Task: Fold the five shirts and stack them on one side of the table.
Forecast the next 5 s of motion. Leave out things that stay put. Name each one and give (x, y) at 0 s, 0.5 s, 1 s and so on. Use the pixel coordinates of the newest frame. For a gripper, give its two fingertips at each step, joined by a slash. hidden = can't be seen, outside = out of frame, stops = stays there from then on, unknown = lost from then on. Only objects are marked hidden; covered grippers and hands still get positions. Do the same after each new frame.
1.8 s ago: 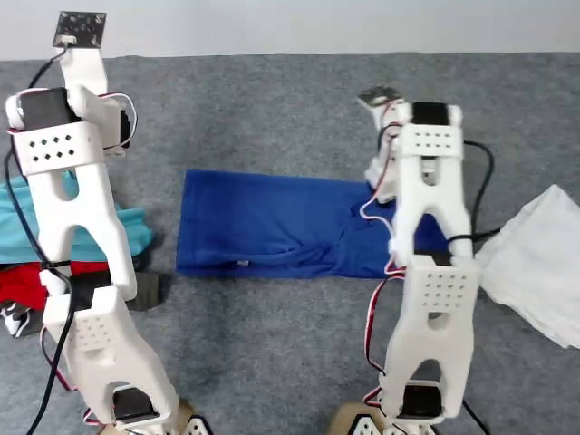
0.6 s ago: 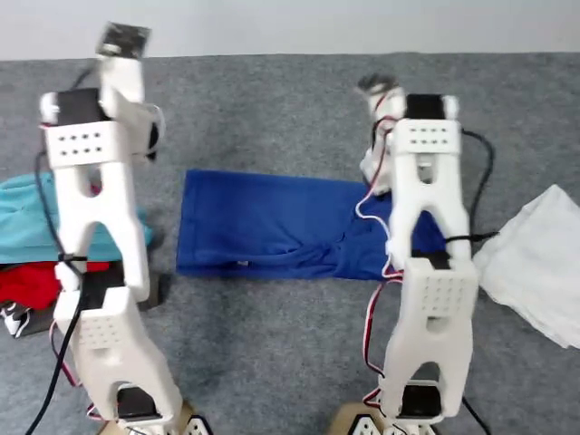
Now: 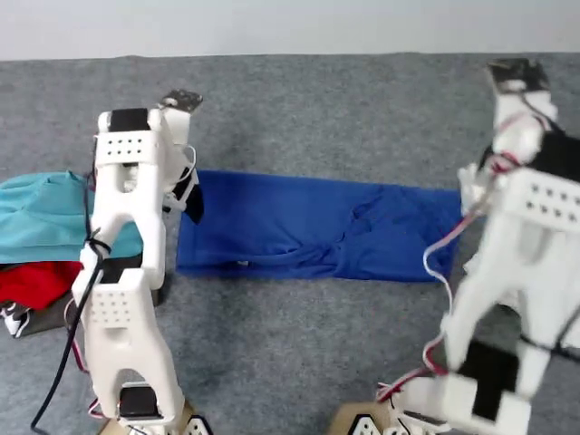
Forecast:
royal blue shirt: (317, 227) (317, 227) (316, 227) (295, 226) (263, 224) (297, 224) (320, 225) stops
left gripper: (198, 224)/(172, 221) (202, 234)/(174, 231) (204, 241)/(179, 238) (175, 230)/(166, 230) (155, 210)/(148, 209) (245, 216)/(238, 213) (324, 226)/(319, 222) (366, 227)/(360, 222) (343, 218)/(332, 212) (320, 212)/(303, 206) (364, 248)/(352, 239)
right gripper: (473, 214)/(488, 217) (476, 263)/(489, 267) (475, 266)/(489, 271) (481, 268)/(494, 272) (488, 270)/(502, 275) (488, 270)/(502, 275) (493, 275)/(506, 279) (498, 281)/(512, 285) (494, 281)/(507, 285) (487, 281)/(500, 285) (483, 279)/(497, 284)

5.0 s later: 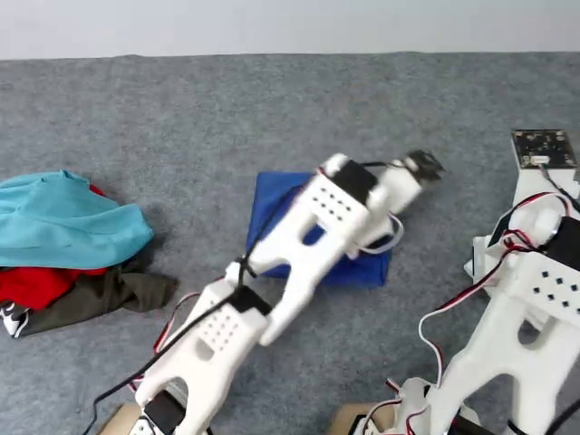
royal blue shirt: (319, 228) (319, 228) (319, 228) (319, 228) (319, 228) (322, 227) (328, 224) stops
left gripper: (364, 248)/(352, 239) (285, 206)/(271, 200) (191, 175)/(176, 174) (161, 172)/(147, 173) (159, 172)/(145, 173) (161, 175)/(147, 176) (162, 177)/(148, 178) (162, 177)/(148, 178) (142, 179)/(127, 181) (117, 182)/(103, 185) (117, 201)/(102, 204)
right gripper: (483, 279)/(497, 284) (455, 265)/(469, 267) (382, 251)/(395, 247) (324, 239)/(337, 232) (355, 205)/(367, 198) (368, 200)/(378, 195) (364, 198)/(372, 194) (330, 205)/(339, 201) (286, 244)/(295, 239) (274, 239)/(284, 234) (322, 221)/(337, 217)

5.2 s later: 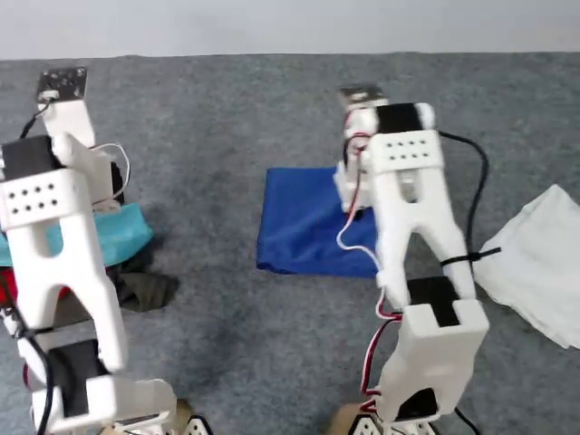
royal blue shirt: (332, 222) (330, 223) (329, 224) (335, 225) (368, 227) (369, 221) (371, 216) stops
right gripper: (355, 218)/(374, 216) (357, 224)/(374, 221) (358, 229)/(374, 225) (365, 230)/(379, 226) (395, 218)/(408, 209) (396, 206)/(412, 201) (397, 193)/(417, 192) (392, 184)/(416, 188) (370, 196)/(398, 203) (358, 219)/(390, 224) (364, 225)/(386, 228)

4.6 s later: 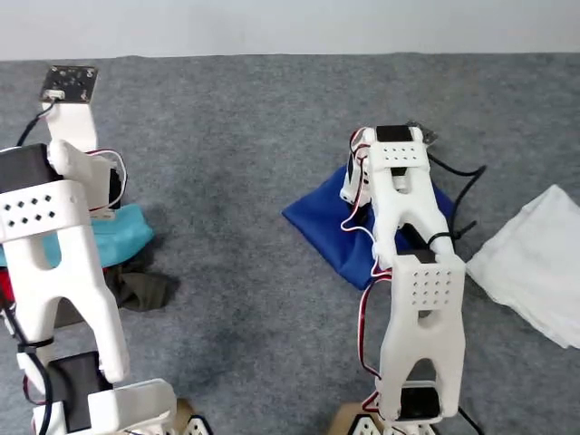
royal blue shirt: (372, 211) (373, 212) (388, 211) (458, 207) (513, 217) (530, 231) (538, 245) (546, 258) stops
left gripper: (115, 219)/(101, 221) (115, 219)/(101, 221) (115, 219)/(101, 221) (115, 219)/(101, 221) (115, 219)/(101, 221) (115, 219)/(101, 221) (115, 219)/(101, 221) (115, 219)/(101, 221) (115, 219)/(101, 221) (102, 224)/(87, 226) (86, 234)/(67, 237)
right gripper: (356, 224)/(389, 228) (366, 225)/(386, 228) (388, 224)/(398, 225) (462, 212)/(471, 213) (526, 222)/(534, 226) (548, 236)/(555, 240) (561, 248)/(567, 253) (574, 260)/(578, 266) (577, 257)/(578, 270) (578, 247)/(578, 260) (554, 244)/(560, 255)

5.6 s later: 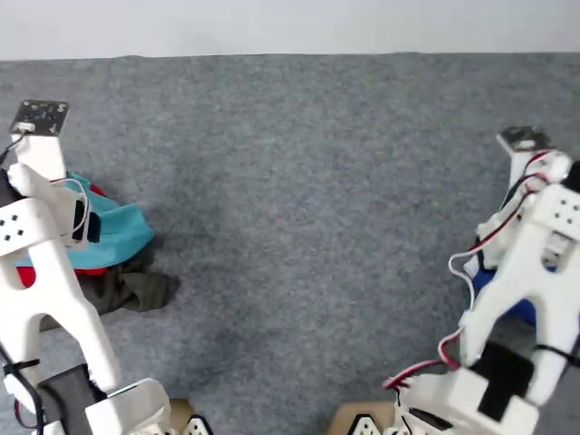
turquoise shirt: (63, 224) (63, 224) (64, 224) (70, 179) (137, 174) (217, 189) (261, 219) (258, 239) stops
left gripper: (95, 243)/(67, 245) (89, 241)/(52, 232) (76, 246)/(53, 236) (68, 198)/(61, 195) (126, 188)/(119, 184) (198, 194)/(190, 189) (240, 195)/(220, 188) (198, 206)/(169, 199) (135, 227)/(108, 226) (111, 237)/(86, 239) (112, 238)/(88, 240)
right gripper: (486, 274)/(501, 281) (469, 304)/(485, 310) (464, 310)/(480, 315) (467, 307)/(484, 313) (468, 307)/(484, 313) (468, 307)/(484, 313) (455, 304)/(472, 308) (406, 298)/(425, 297) (356, 274)/(377, 268) (328, 251)/(349, 243) (319, 245)/(336, 237)

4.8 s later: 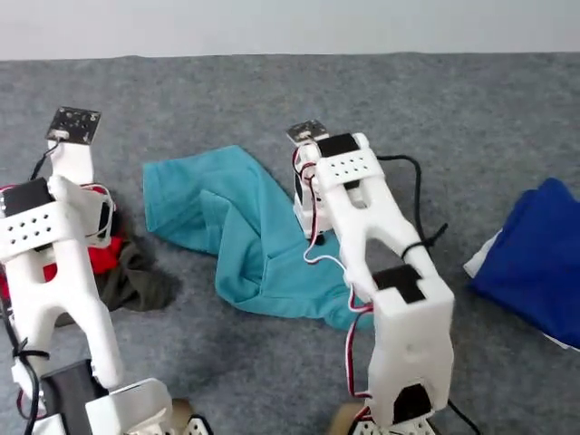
turquoise shirt: (258, 239) (258, 239) (270, 234) (287, 226) (294, 226) stops
left gripper: (111, 239)/(87, 241) (113, 237)/(89, 239) (113, 237)/(89, 238) (188, 235)/(160, 230) (225, 255)/(197, 245) (241, 259)/(220, 249) (237, 248)/(228, 243) (235, 235)/(224, 230) (221, 242)/(201, 232) (229, 244)/(211, 235) (225, 234)/(215, 228)
right gripper: (318, 244)/(339, 233) (321, 248)/(332, 242) (351, 217)/(359, 213) (404, 191)/(412, 190) (429, 192)/(437, 193) stops

